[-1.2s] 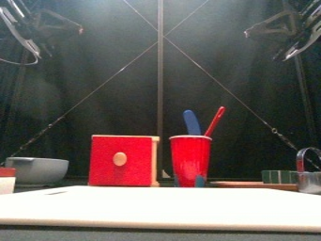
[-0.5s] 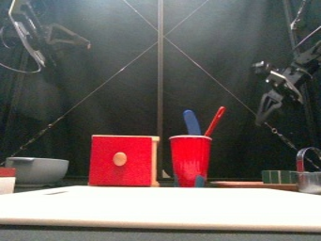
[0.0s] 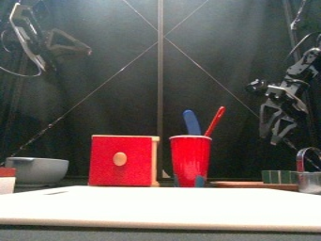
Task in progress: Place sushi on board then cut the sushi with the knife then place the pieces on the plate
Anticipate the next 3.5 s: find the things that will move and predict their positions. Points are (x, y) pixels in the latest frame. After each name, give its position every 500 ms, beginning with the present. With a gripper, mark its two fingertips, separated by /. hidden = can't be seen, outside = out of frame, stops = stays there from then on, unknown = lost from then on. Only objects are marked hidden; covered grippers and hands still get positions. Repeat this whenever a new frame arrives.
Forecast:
green toy sushi roll: (281, 177) (281, 177) (281, 177) (280, 176) (272, 152) (261, 100) (250, 77) (245, 92)
left gripper: (90, 52)/(89, 51) (89, 57)/(88, 56) (88, 60)/(87, 59) (87, 60)/(86, 59) (87, 61)/(86, 60) (87, 61)/(86, 60) (86, 64)/(85, 63) (82, 71)/(81, 70)
right gripper: (274, 144)/(263, 137) (287, 166)/(273, 159) (286, 177)/(274, 173) (279, 178)/(276, 176) (271, 152)/(271, 150) (257, 94)/(261, 97) (241, 67)/(247, 73) (230, 82)/(238, 87)

